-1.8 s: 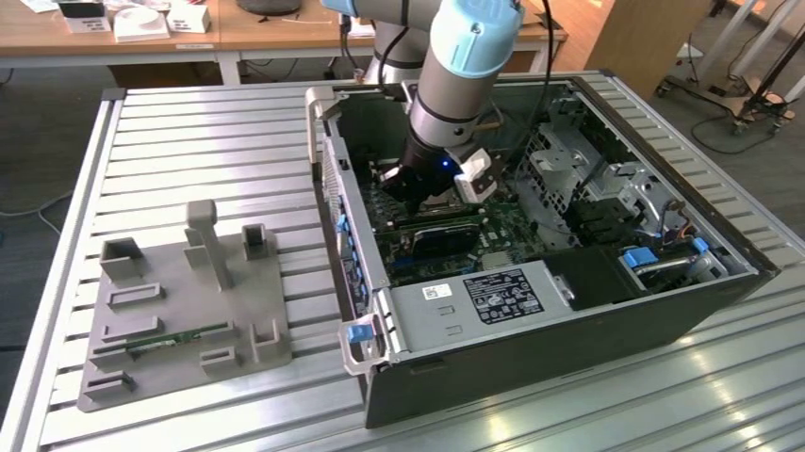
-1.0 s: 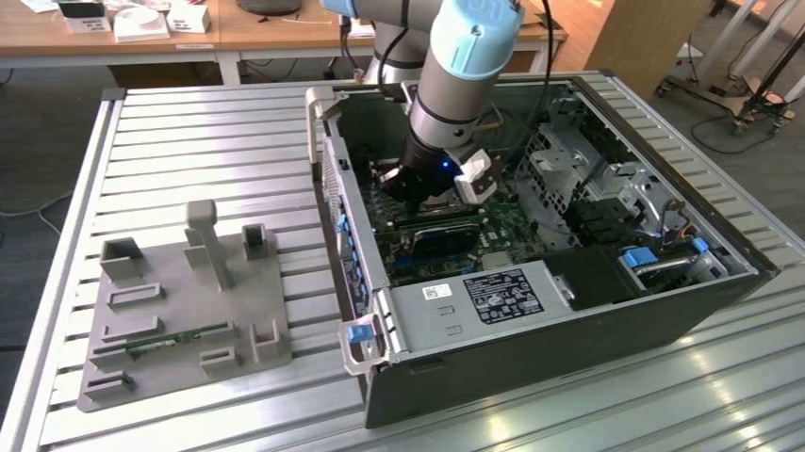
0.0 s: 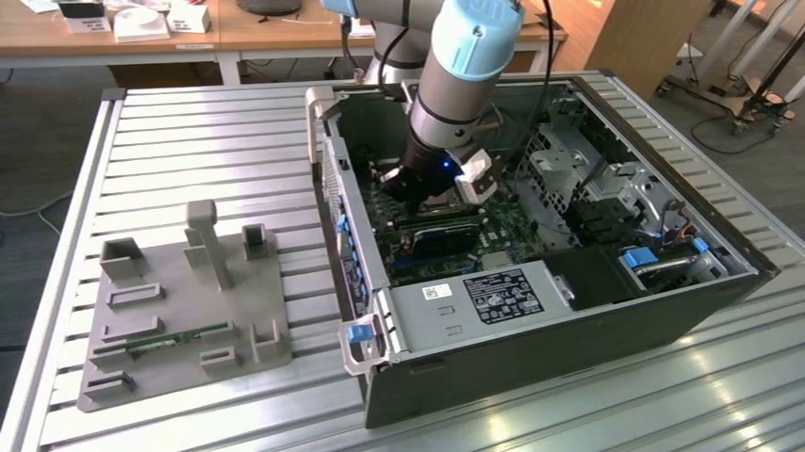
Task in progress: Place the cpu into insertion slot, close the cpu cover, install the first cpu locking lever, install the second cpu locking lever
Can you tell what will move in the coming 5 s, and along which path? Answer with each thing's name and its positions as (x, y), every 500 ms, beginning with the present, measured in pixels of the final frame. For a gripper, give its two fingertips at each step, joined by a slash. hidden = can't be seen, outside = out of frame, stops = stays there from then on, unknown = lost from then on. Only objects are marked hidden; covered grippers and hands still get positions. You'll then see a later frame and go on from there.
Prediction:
gripper: (412, 206)/(412, 206) (412, 201)/(412, 201) (413, 195)/(413, 195) (414, 192)/(414, 192) (417, 191)/(417, 191) (425, 190)/(425, 190) stops

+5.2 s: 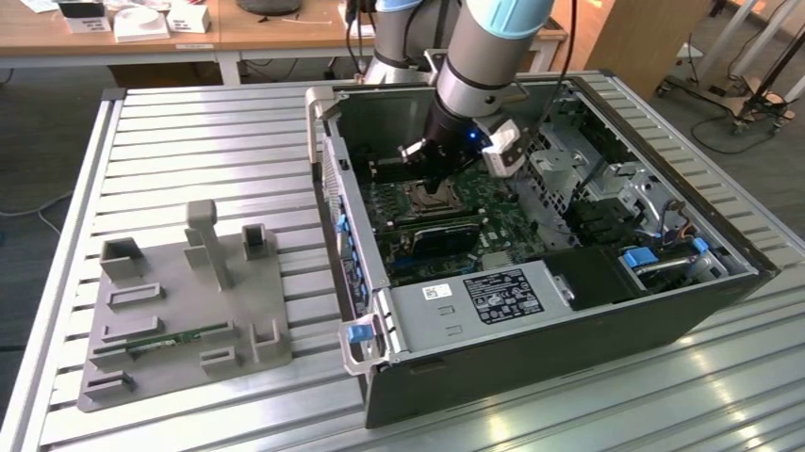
gripper: (431, 186)/(431, 186) (433, 188)/(433, 188) (433, 192)/(433, 192) (429, 193)/(429, 193) (426, 196)/(425, 196) (423, 200)/(423, 200) (422, 203)/(422, 203) (422, 206)/(422, 206) stops

